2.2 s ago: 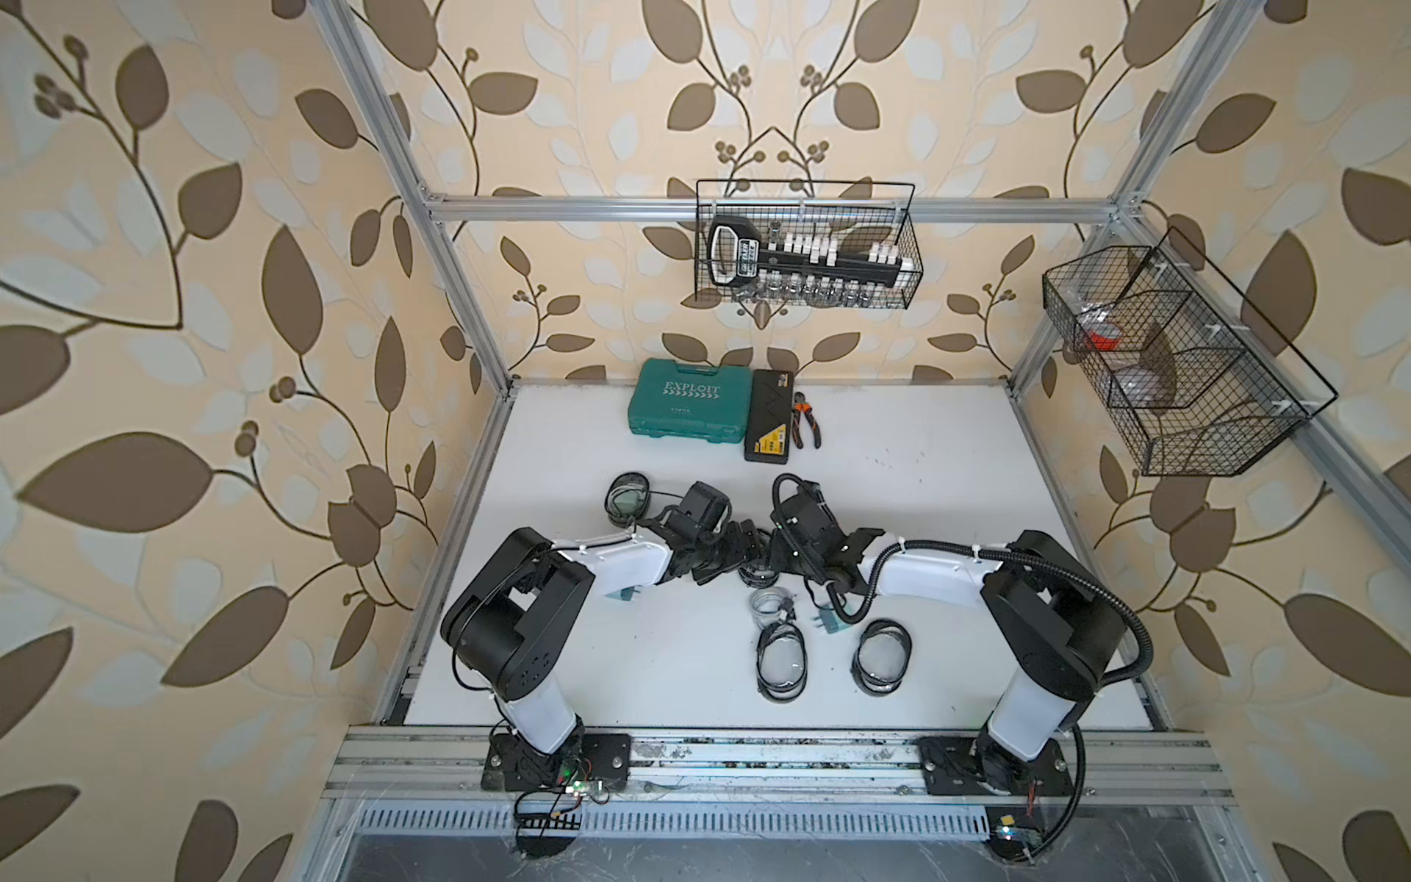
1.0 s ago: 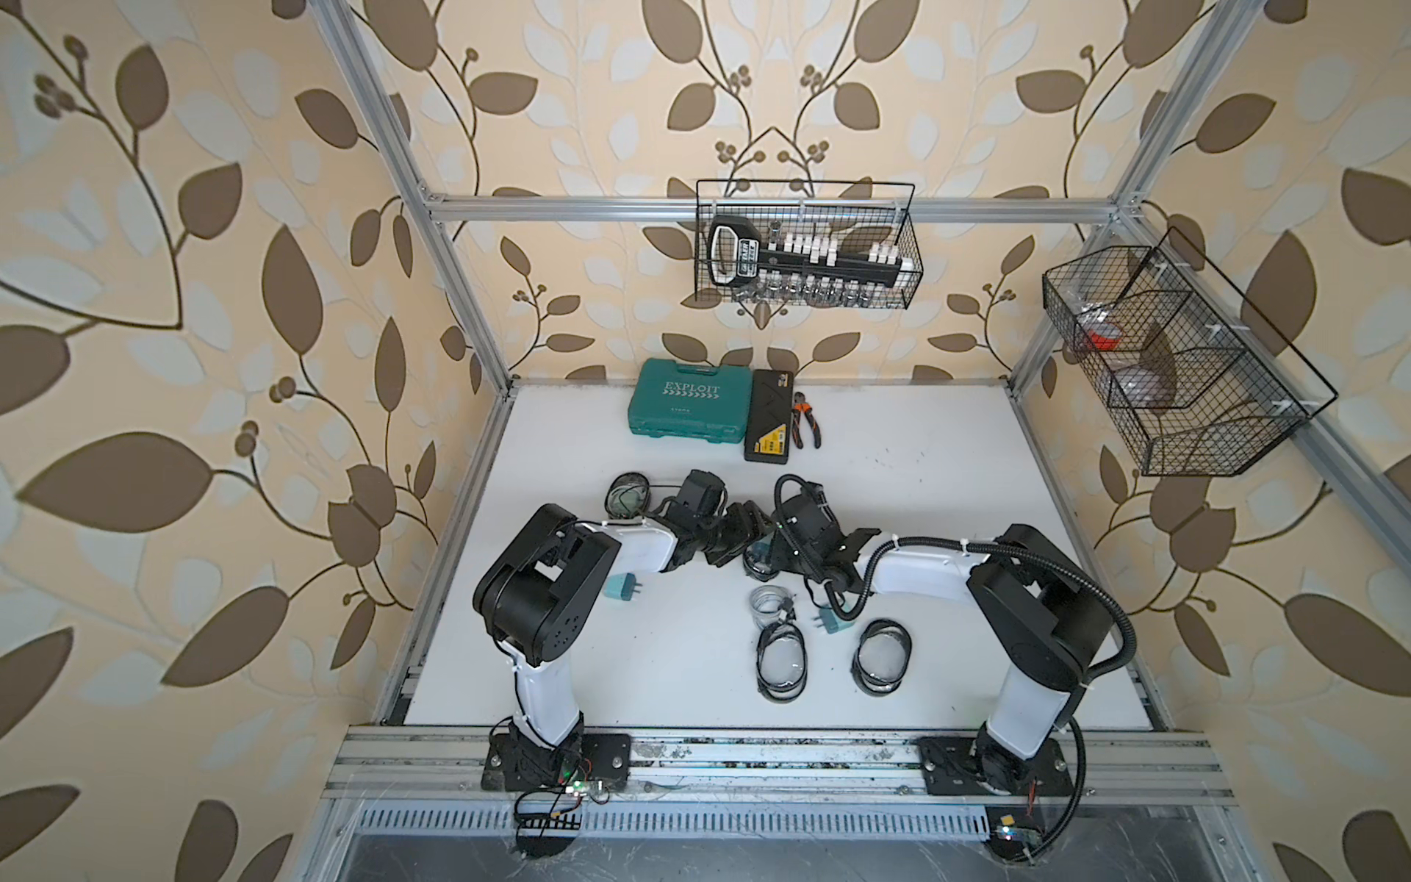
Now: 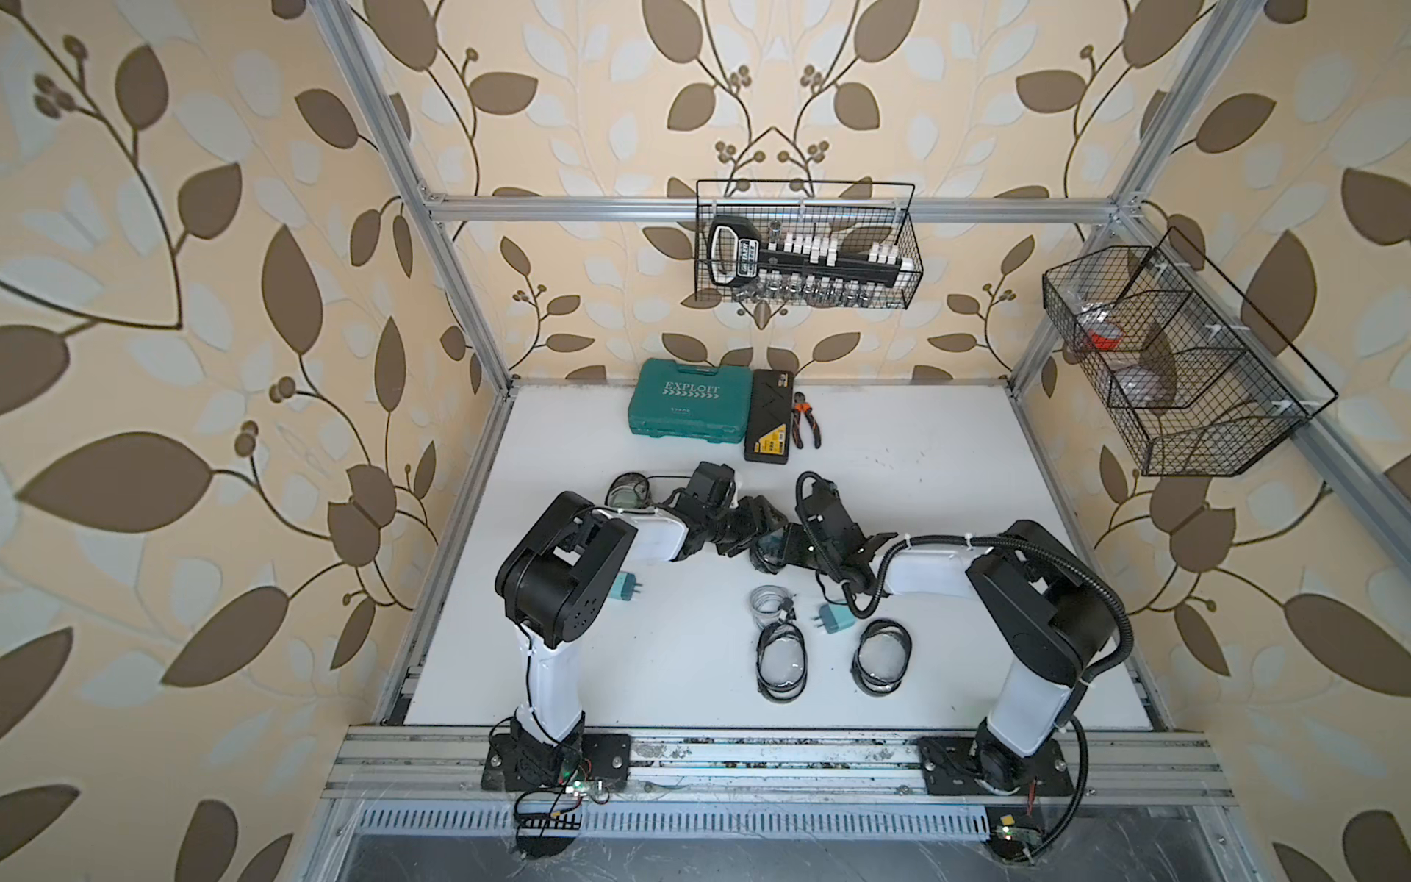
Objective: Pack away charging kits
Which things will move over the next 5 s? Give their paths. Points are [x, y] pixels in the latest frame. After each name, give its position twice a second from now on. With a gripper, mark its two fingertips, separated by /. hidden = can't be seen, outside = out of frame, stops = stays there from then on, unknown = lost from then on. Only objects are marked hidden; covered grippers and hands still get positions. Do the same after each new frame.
clear black-rimmed pouch with teal charger: [769, 547] [769, 547] [770, 547] [771, 548] [762, 543] [738, 506] [720, 476] [715, 468] [711, 464] [707, 458] [702, 457]
robot's left gripper: [761, 540]/[787, 523] [768, 536]/[789, 524] [770, 535]/[793, 523] [775, 535]/[788, 529] [762, 549]/[776, 542] [730, 461]/[744, 455] [719, 442]/[731, 444] [710, 431]/[720, 440] [709, 429]/[720, 438] [702, 424]/[713, 433] [697, 422]/[709, 428]
robot's right gripper: [785, 542]/[786, 542] [785, 542]/[786, 542] [785, 542]/[786, 542] [788, 541]/[788, 542] [792, 517]/[808, 521] [799, 492]/[826, 489] [741, 558]/[758, 539] [717, 530]/[733, 514] [703, 509]/[717, 498] [705, 502]/[711, 497] [703, 497]/[703, 497]

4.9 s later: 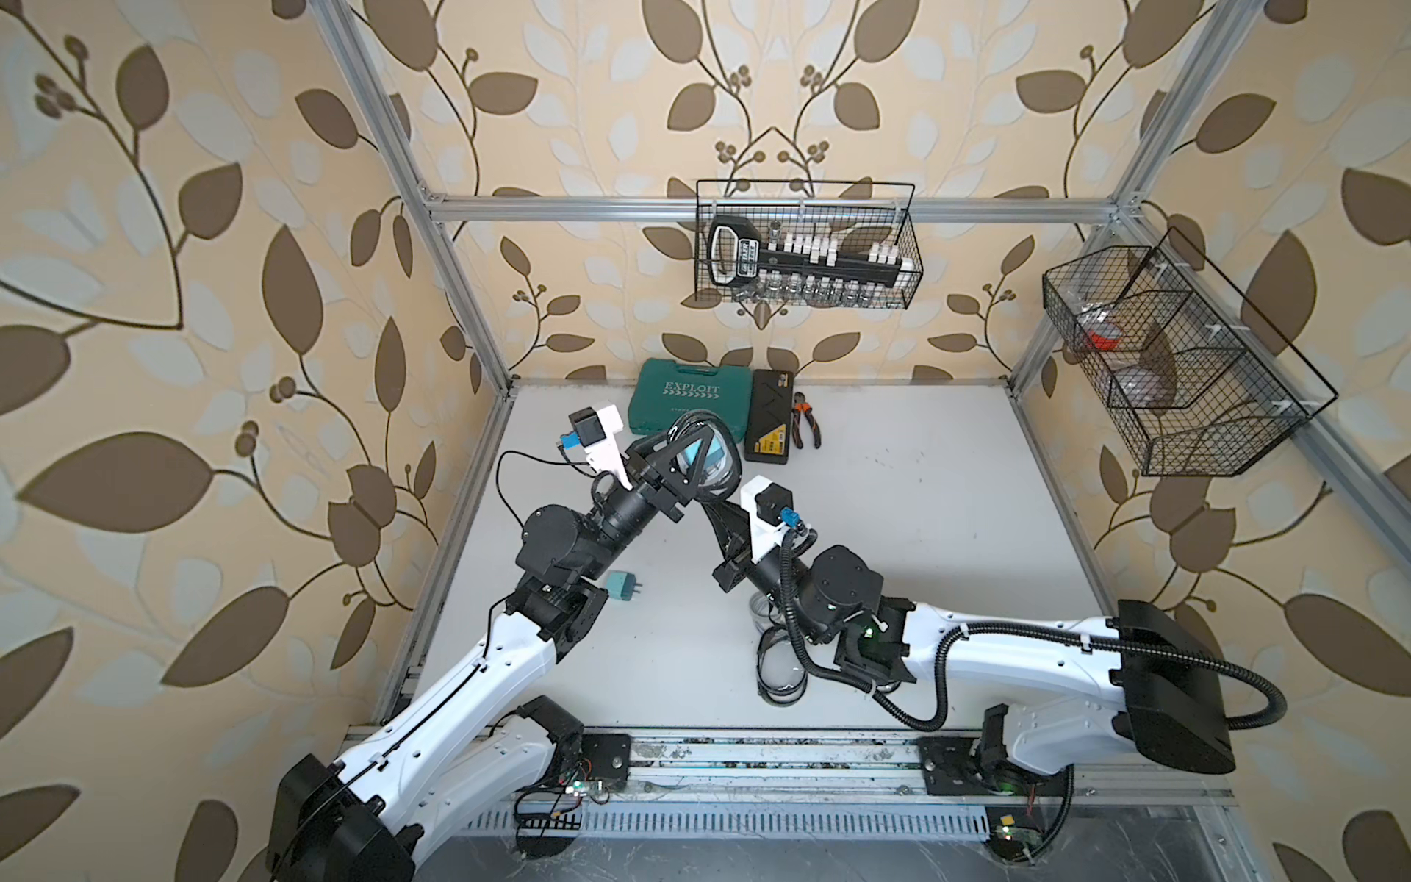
robot's right gripper: [702, 499]/[703, 498] [737, 484]/[737, 484] [731, 502]/[744, 491] [692, 516]/[707, 501] [691, 503]/[700, 495] [696, 492]/[697, 492] [701, 489]/[702, 488] [729, 477]/[729, 476] [723, 490]/[723, 489] stops

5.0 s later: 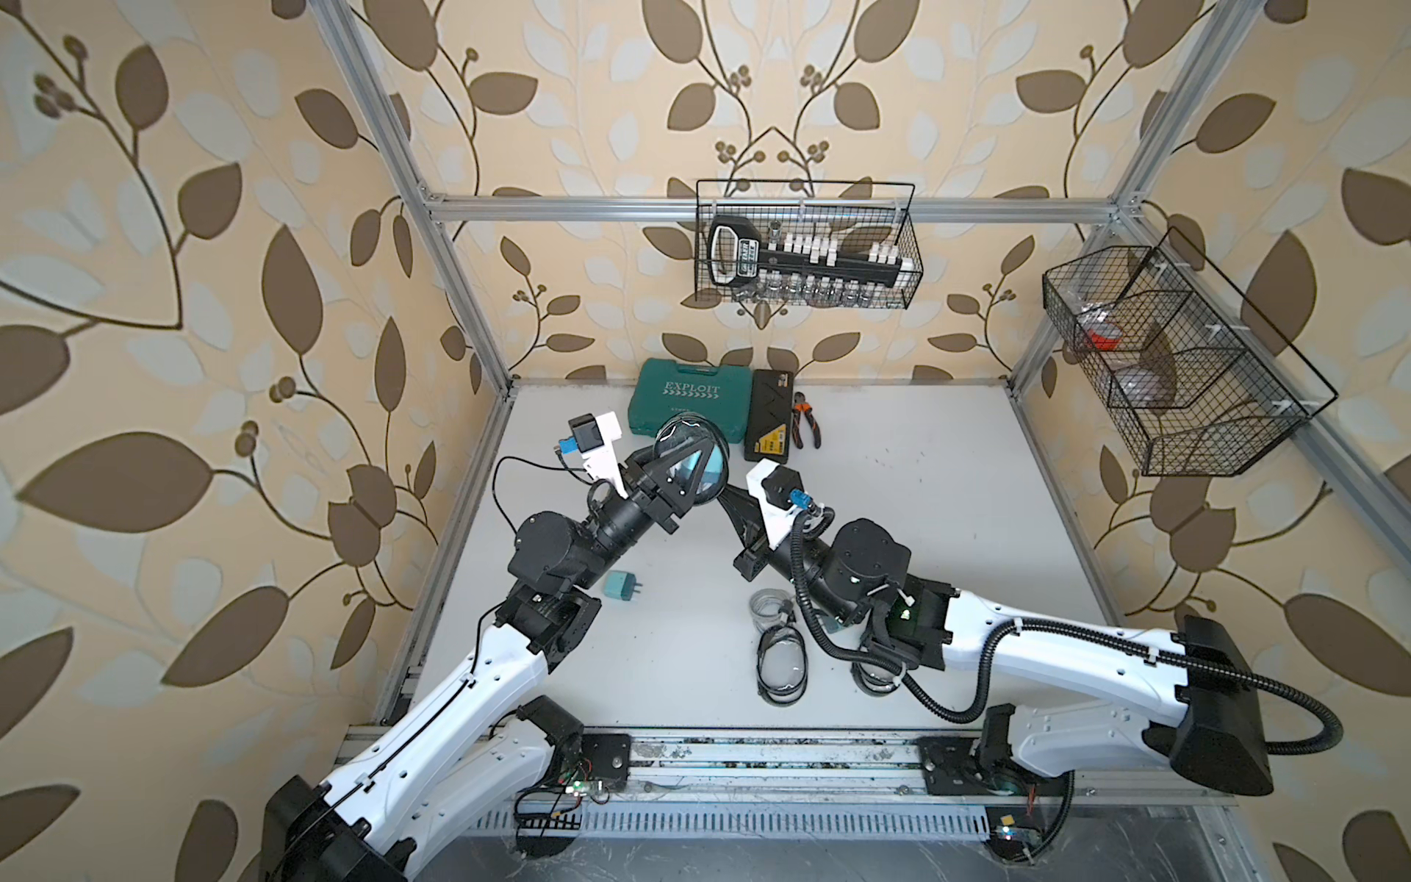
clear black-rimmed pouch with teal charger: [690, 459] [697, 461] [692, 452] [699, 454] [694, 450] [692, 463] [706, 463] [727, 472] [746, 480] [757, 479] [767, 470]
robot's left gripper: [700, 435]/[709, 441] [705, 437]/[715, 443] [703, 430]/[714, 437] [717, 450]/[734, 462] [712, 456]/[729, 471] [705, 447]/[721, 459] [719, 445]/[729, 451] [740, 475]/[751, 482] [760, 480]/[771, 487] [771, 481]/[783, 489] [768, 482]/[788, 497]
robot's right gripper: [714, 488]/[715, 488] [733, 472]/[733, 472] [729, 442]/[729, 442] [728, 433]/[728, 432] [726, 427]/[727, 427] [725, 445]/[726, 445] [735, 436]/[736, 436] [755, 442]/[755, 441] [775, 438]/[775, 438] stops

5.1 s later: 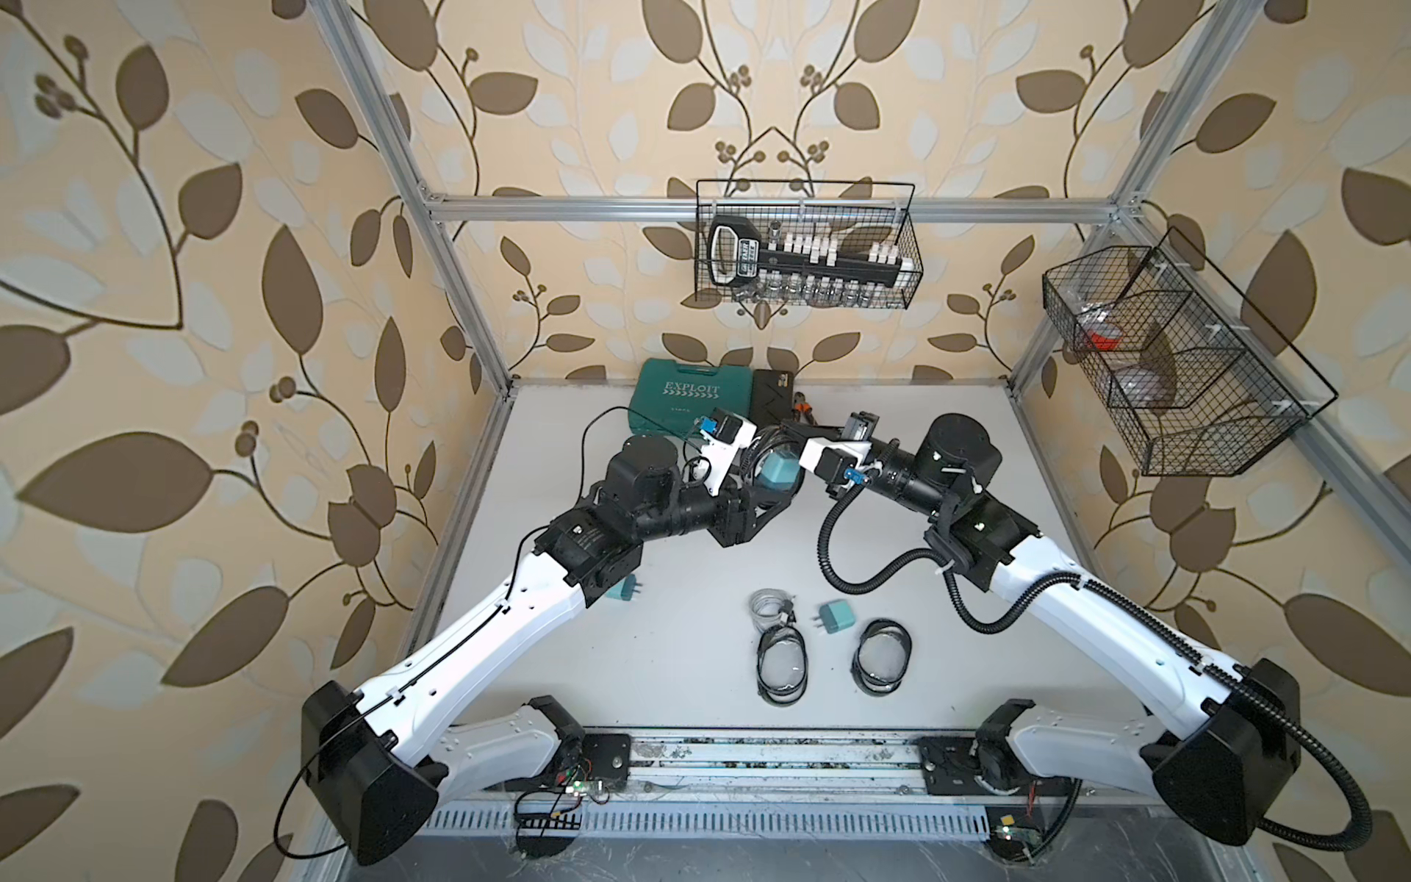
clear black-rimmed pouch with teal charger: [769, 467] [757, 455] [754, 447] [769, 434] [768, 461] [774, 472] [778, 476] [778, 487] [686, 465] [683, 490] [682, 506]
robot's left gripper: [767, 480]/[789, 499] [757, 455]/[780, 485] [760, 439]/[770, 452] [777, 426]/[788, 438] [778, 461]/[789, 474] [787, 473]/[798, 484] [796, 475]/[806, 486] [790, 487]/[801, 497] [691, 467]/[702, 464] [690, 495]/[699, 487] [674, 515]/[704, 486]
robot's right gripper: [781, 426]/[782, 426] [773, 418]/[774, 417] [768, 408]/[768, 407] [788, 383]/[788, 383] [786, 414]/[786, 413] [789, 427]/[789, 426] [791, 432]/[791, 431] [792, 451]/[793, 442] [795, 543]/[810, 482] [828, 468]/[876, 438] [904, 465]/[953, 479]

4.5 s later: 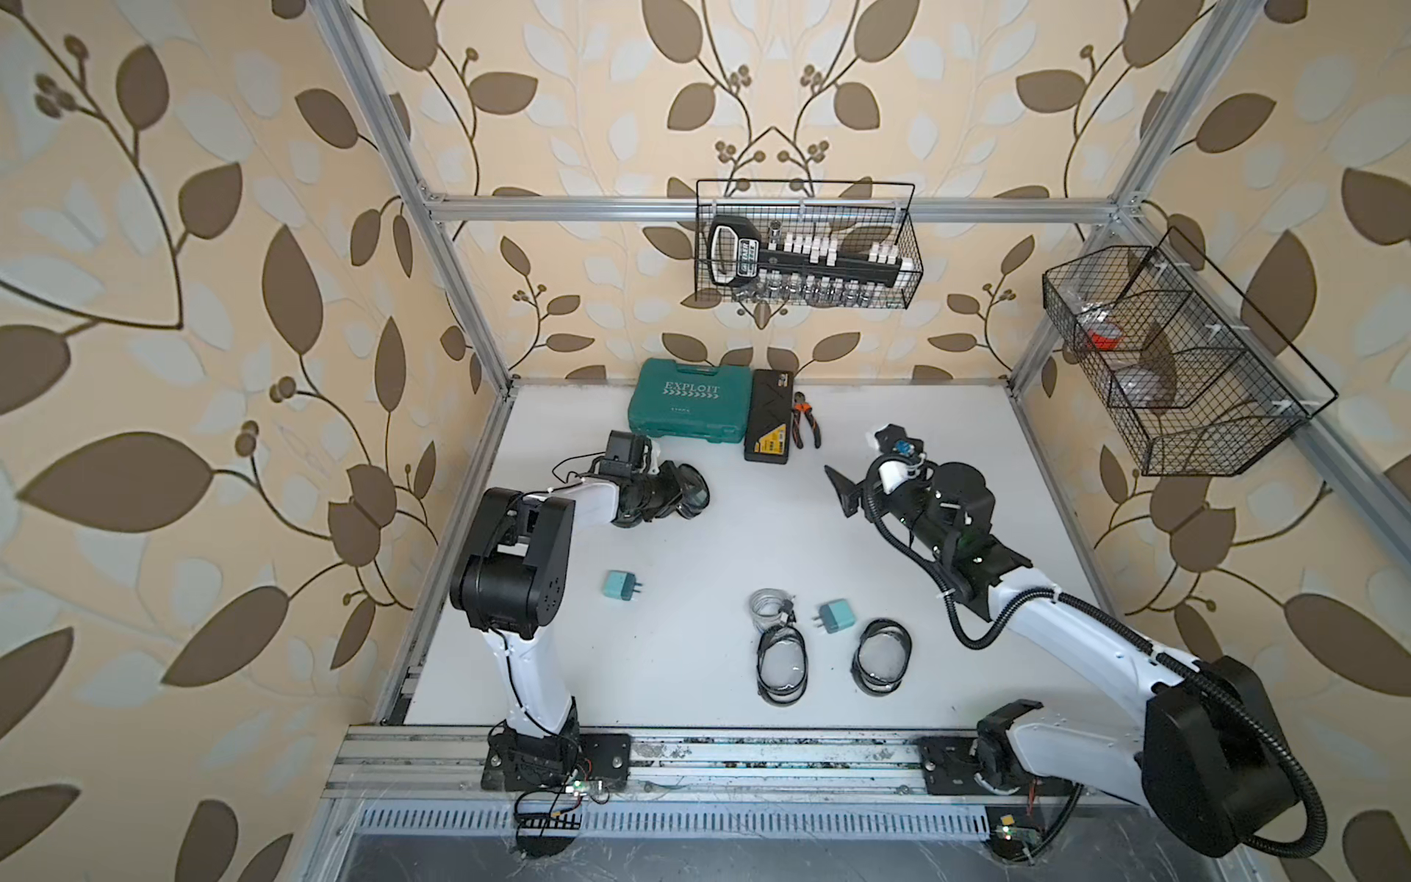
clear black-rimmed pouch with teal charger: [683, 490] [682, 506] [672, 518] stops
empty clear black-rimmed pouch: [780, 661] [780, 661] [780, 661] [780, 661] [780, 661] [773, 661] [766, 661] [758, 661] stops
robot's left gripper: [690, 495]/[699, 487] [674, 515]/[704, 486] [649, 515]/[686, 481] [699, 559]/[749, 543] [793, 644]/[839, 657] [781, 645]/[814, 655] [784, 641]/[793, 643] [777, 642]/[786, 644] [741, 629]/[771, 639] [722, 632]/[769, 652] [729, 631]/[779, 650]
robot's right gripper: [828, 468]/[876, 438] [904, 465]/[953, 479] [926, 480]/[972, 507] stops

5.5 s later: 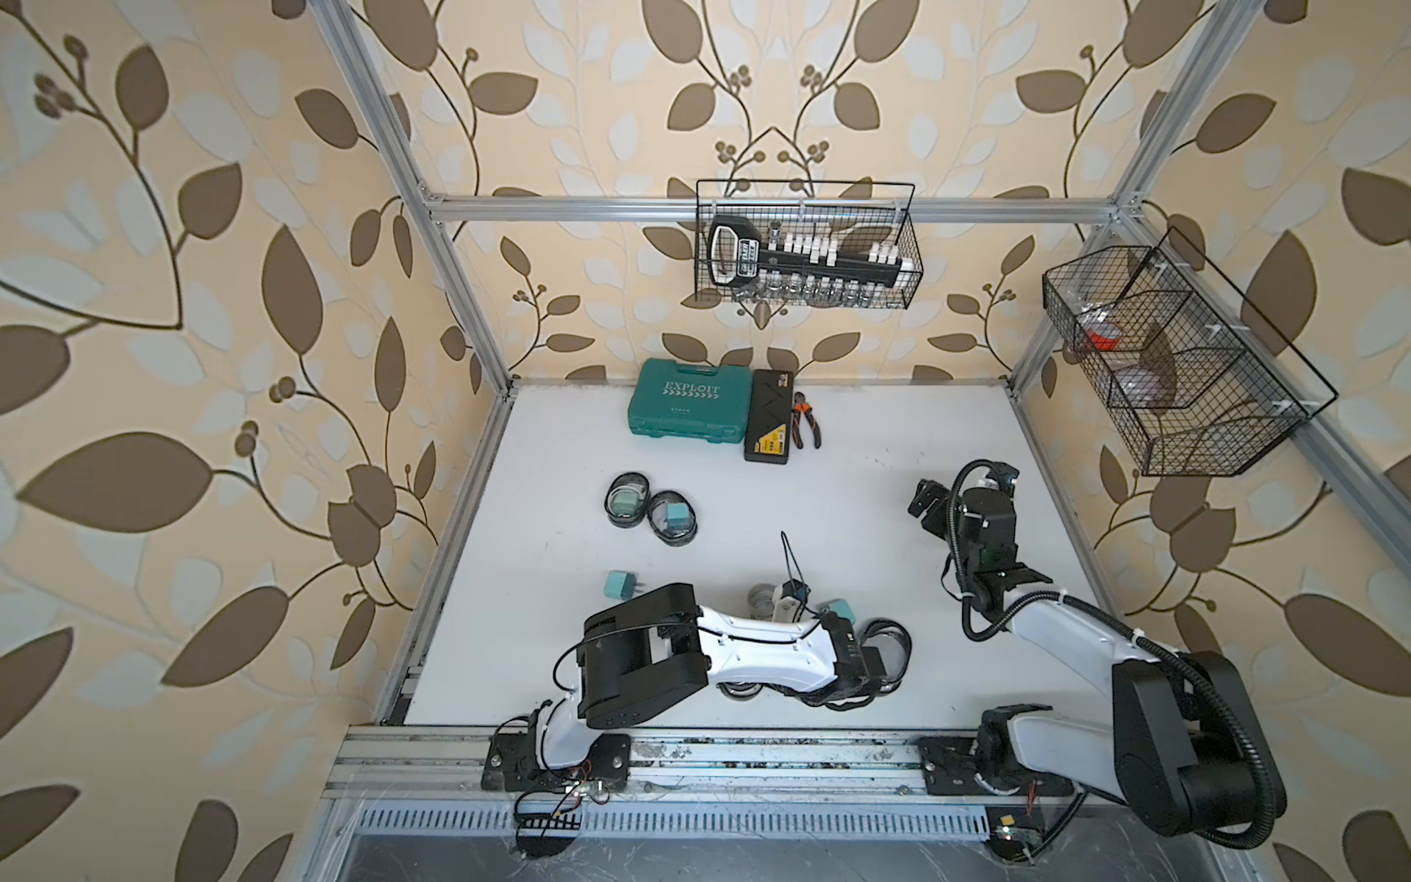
empty clear black-rimmed pouch: [743, 661] [728, 659] [717, 653] [700, 622] [709, 589] [710, 587] [710, 587] [712, 588] [716, 592] stops
robot's left gripper: [727, 642]/[763, 658] [730, 643]/[749, 652] [728, 646]/[733, 648] [708, 610]/[710, 610] [687, 576]/[689, 576] [687, 574]/[689, 574] [688, 575]/[690, 575] [693, 579]/[695, 579] [708, 580]/[710, 580] [719, 582]/[722, 582] [734, 579]/[736, 579]
robot's right gripper: [923, 484]/[969, 510] [923, 484]/[968, 510] [922, 484]/[968, 510] [861, 506]/[899, 518] [773, 583]/[801, 583] [773, 603]/[798, 610] [770, 605]/[793, 611] [779, 596]/[785, 597] [753, 580]/[757, 580] [740, 588]/[744, 587] [737, 586]/[741, 586]

